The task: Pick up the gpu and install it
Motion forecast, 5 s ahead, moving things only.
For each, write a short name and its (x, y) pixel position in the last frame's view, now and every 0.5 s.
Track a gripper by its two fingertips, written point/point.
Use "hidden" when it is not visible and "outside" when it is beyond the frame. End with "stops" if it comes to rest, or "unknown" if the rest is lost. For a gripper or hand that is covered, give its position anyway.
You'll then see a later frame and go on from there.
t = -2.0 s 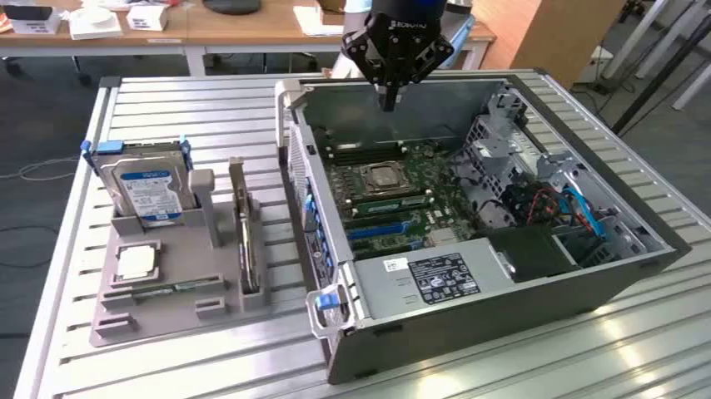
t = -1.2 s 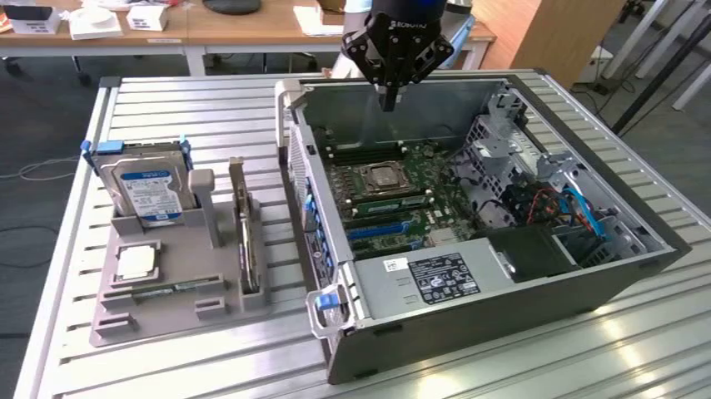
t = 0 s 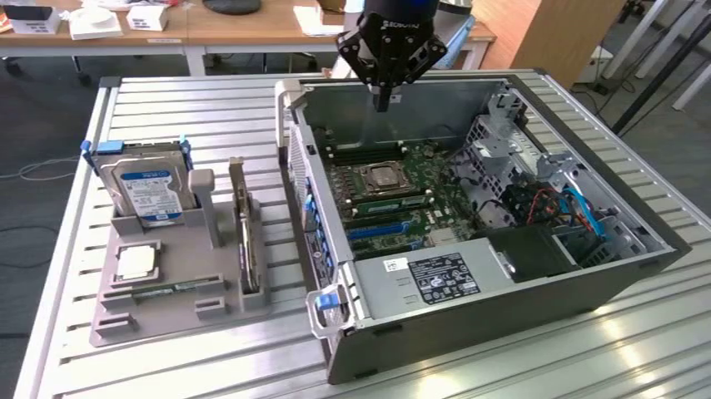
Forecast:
gripper: (379, 106)/(379, 106) (363, 107)/(362, 107) (346, 110)/(345, 110) (329, 114)/(329, 114) (316, 121)/(315, 121) (305, 129)/(305, 129) (293, 138)/(292, 138) (279, 148)/(279, 148) (272, 157)/(272, 157) (264, 162)/(263, 162) (249, 164)/(249, 164)

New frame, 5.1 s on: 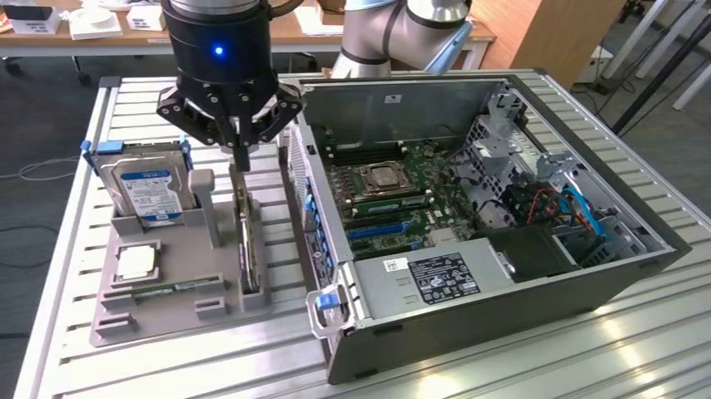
gripper: (246, 164)/(246, 164) (244, 165)/(244, 165) (244, 165)/(243, 165) (244, 165)/(243, 165) (250, 164)/(236, 165) (258, 163)/(227, 165) (265, 162)/(218, 164) (262, 167)/(211, 169) (262, 173)/(211, 176) (263, 183)/(212, 186) (263, 190)/(214, 193)

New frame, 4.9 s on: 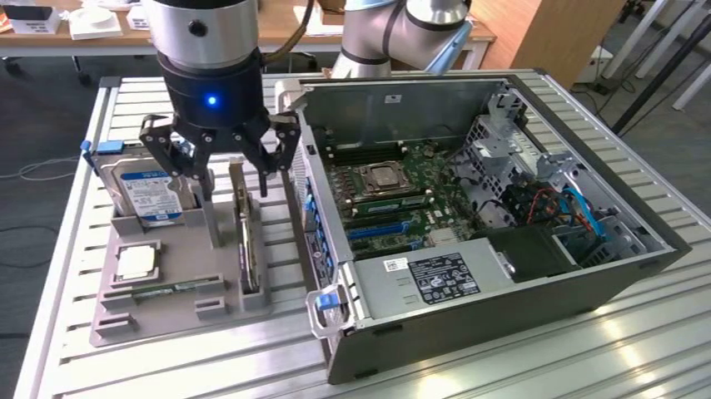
gripper: (263, 189)/(213, 192) (264, 194)/(215, 197) (265, 199)/(217, 202) (266, 204)/(218, 207) (266, 209)/(220, 212) (267, 214)/(221, 217) (268, 218)/(222, 221) (268, 223)/(223, 225) (268, 224)/(224, 227) (268, 227)/(225, 230) (269, 231)/(226, 234)

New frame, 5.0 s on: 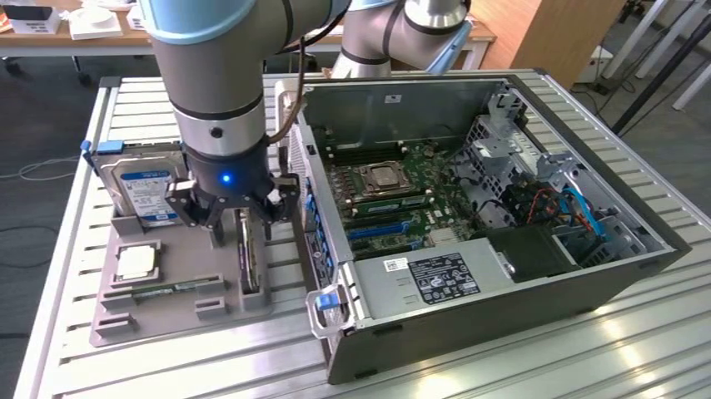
gripper: (269, 231)/(226, 234) (269, 235)/(226, 238) (269, 238)/(227, 240) (269, 238)/(227, 241) (269, 240)/(228, 243) (269, 240)/(228, 243) (269, 240)/(228, 242) (269, 240)/(228, 243) (263, 241)/(234, 243) (255, 242)/(242, 243) (255, 242)/(242, 243)

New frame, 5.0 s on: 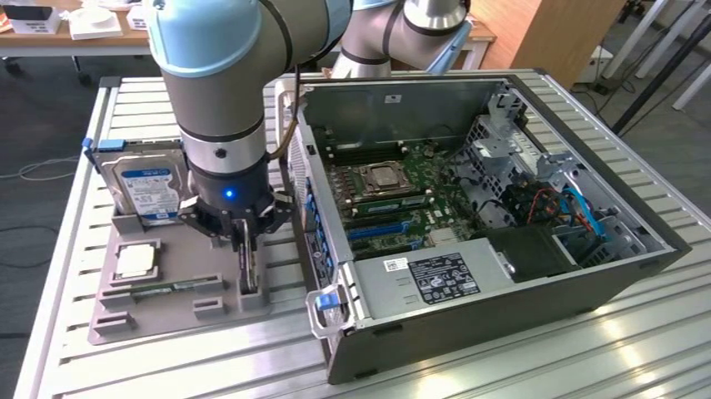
graphics card: (244, 231) (243, 224) (241, 217) (240, 208) (237, 197) (236, 186) (235, 176) (235, 167) (235, 164) (239, 159) (249, 151)
gripper: (255, 242)/(242, 243) (254, 236)/(241, 237) (253, 227)/(239, 228) (252, 219)/(238, 220) (250, 208)/(235, 209) (248, 196)/(233, 197) (247, 183)/(231, 184) (246, 169)/(230, 170) (247, 165)/(230, 165) (247, 165)/(230, 165) (251, 160)/(234, 160)

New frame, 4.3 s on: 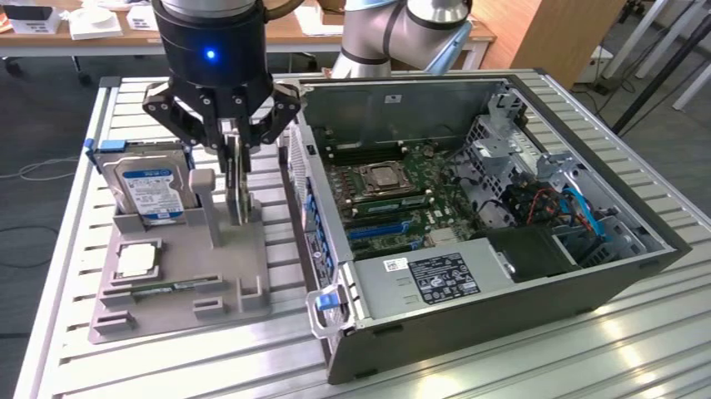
graphics card: (235, 162) (245, 154) (255, 146) (265, 138) (282, 133) (300, 129) (319, 125) (335, 124) (352, 122) (369, 120) (387, 120)
gripper: (247, 165)/(230, 165) (248, 163)/(231, 163) (257, 154)/(240, 154) (271, 143)/(254, 143) (290, 133)/(273, 133) (307, 129)/(291, 128) (324, 125)/(308, 124) (342, 122)/(326, 121) (357, 121)/(342, 119) (374, 119)/(359, 117) (391, 118)/(377, 116)

